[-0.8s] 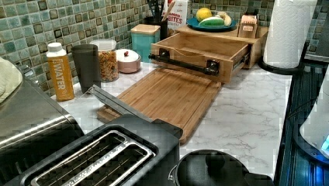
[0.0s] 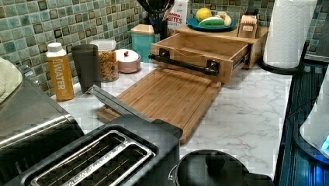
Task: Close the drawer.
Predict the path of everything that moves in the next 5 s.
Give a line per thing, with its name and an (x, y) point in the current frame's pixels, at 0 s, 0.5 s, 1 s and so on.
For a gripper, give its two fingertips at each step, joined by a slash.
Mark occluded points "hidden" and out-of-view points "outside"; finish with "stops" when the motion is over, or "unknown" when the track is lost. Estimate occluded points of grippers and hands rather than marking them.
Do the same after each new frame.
wooden drawer with black handle: (199, 55) (199, 55) (199, 55) (199, 55) (200, 55) (202, 55) (203, 54) (209, 51) (216, 47) stops
black robot gripper: (156, 39)/(159, 39) (165, 55)/(168, 54) (167, 63)/(170, 62) (171, 71)/(174, 71) (173, 70)/(176, 70) (172, 67)/(175, 67) (172, 64)/(175, 63) (184, 58)/(187, 58) (195, 52)/(198, 52) stops

